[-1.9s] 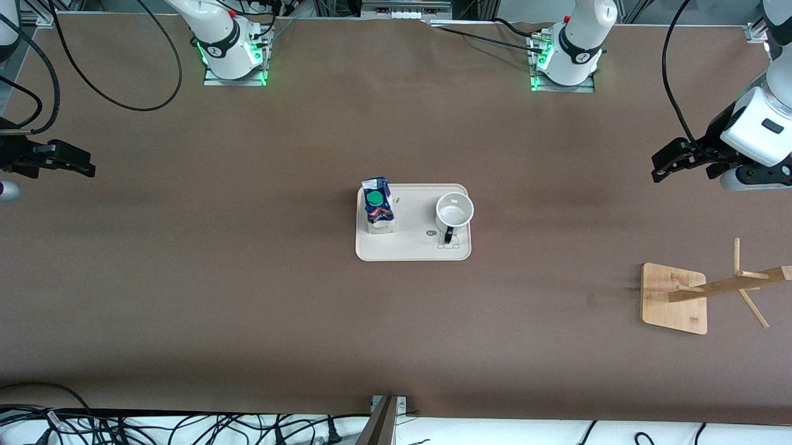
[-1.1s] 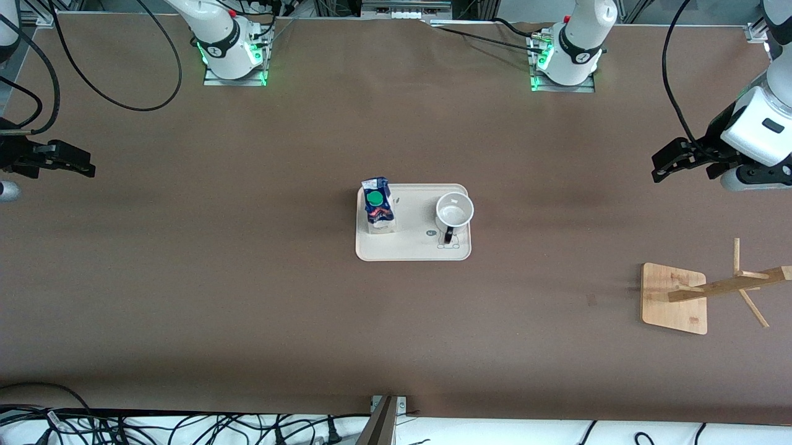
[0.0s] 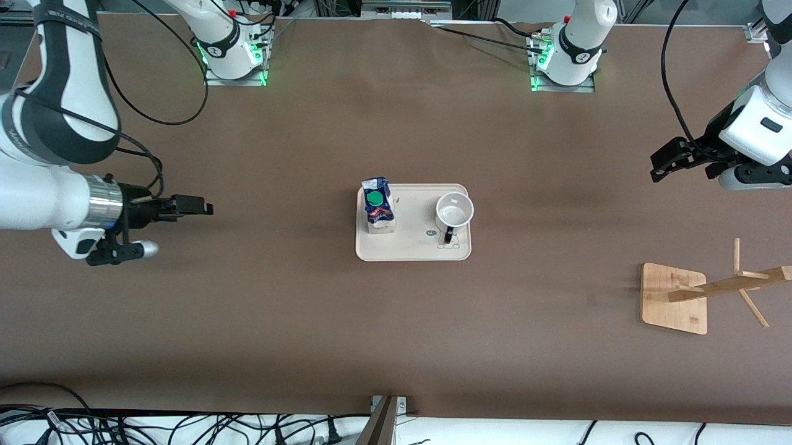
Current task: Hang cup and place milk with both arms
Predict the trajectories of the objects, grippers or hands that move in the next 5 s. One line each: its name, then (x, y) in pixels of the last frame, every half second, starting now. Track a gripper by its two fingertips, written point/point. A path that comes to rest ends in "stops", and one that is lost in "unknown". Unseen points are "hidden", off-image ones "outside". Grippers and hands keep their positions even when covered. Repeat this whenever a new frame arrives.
robot's left gripper: (655, 177)/(705, 175) (655, 177)/(705, 175) (655, 177)/(705, 175) (655, 177)/(705, 175) (655, 177)/(705, 175) (655, 177)/(705, 175) (649, 176)/(700, 175) (642, 175)/(693, 174) (631, 175)/(681, 175) (621, 169)/(672, 171) (600, 182)/(646, 184)
robot's right gripper: (176, 216)/(210, 210) (242, 214)/(279, 212) (311, 200)/(349, 201) (336, 201)/(374, 200) (352, 199)/(389, 196) (357, 199)/(393, 196) (353, 202)/(389, 199) (354, 202)/(389, 199) (362, 202)/(388, 200) (368, 204)/(387, 202) (371, 201)/(389, 200)

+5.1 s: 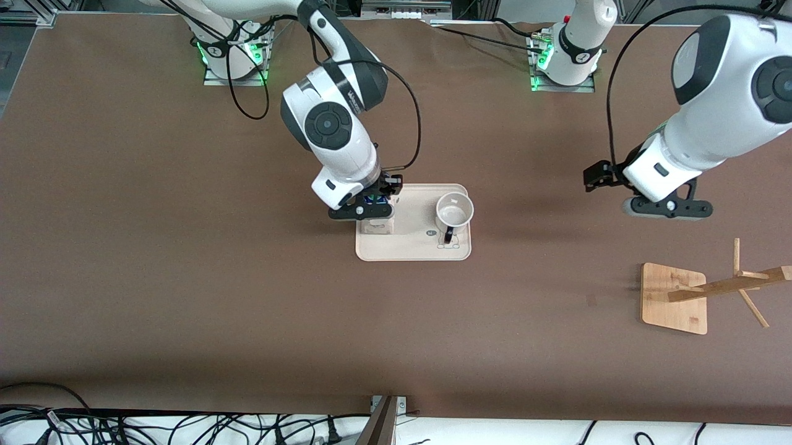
blue and white milk carton: (377, 204) (325, 193) (239, 190) (142, 179) (119, 180) (135, 203) (163, 215) (179, 214) (188, 212) (194, 210) (194, 210)
white smiley cup: (454, 214) (454, 214) (454, 214) (454, 214) (454, 214) (456, 216) (481, 229) (575, 252) (652, 261) (702, 266) (717, 264)
robot's left gripper: (589, 187)/(633, 190) (536, 199)/(576, 205) (453, 187)/(488, 191) (420, 184)/(453, 191) (420, 192)/(451, 202) (436, 206)/(451, 212) (447, 218)/(449, 219) (567, 243)/(570, 244) (642, 254)/(644, 254) (686, 256)/(689, 256) (696, 252)/(699, 253)
robot's right gripper: (368, 198)/(387, 197) (310, 174)/(333, 173) (215, 170)/(239, 171) (111, 167)/(135, 166) (90, 170)/(113, 169) (108, 195)/(130, 194) (140, 207)/(160, 206) (157, 207)/(176, 206) (169, 204)/(186, 204) (173, 203)/(191, 203) (162, 201)/(195, 201)

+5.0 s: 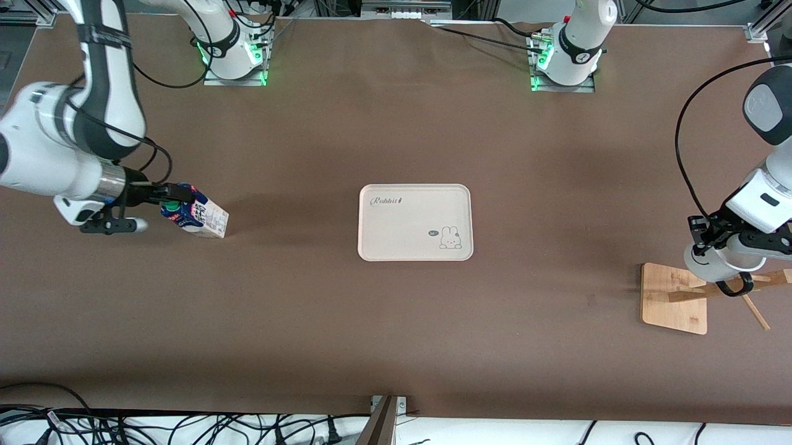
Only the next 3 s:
white smiley cup: (718, 263) (720, 262) (727, 261) (730, 293) (726, 289) (724, 285) (725, 280)
robot's left gripper: (697, 252)/(700, 252) (701, 251)/(704, 251) (711, 251)/(713, 251) (683, 248)/(711, 253) (629, 216)/(675, 221) (633, 151)/(682, 155) (636, 146)/(684, 147)
robot's right gripper: (158, 200)/(191, 199) (42, 180)/(95, 176) (48, 192)/(106, 189) (37, 192)/(86, 187) (42, 183)/(90, 185) (40, 182)/(90, 183) (46, 168)/(95, 169)

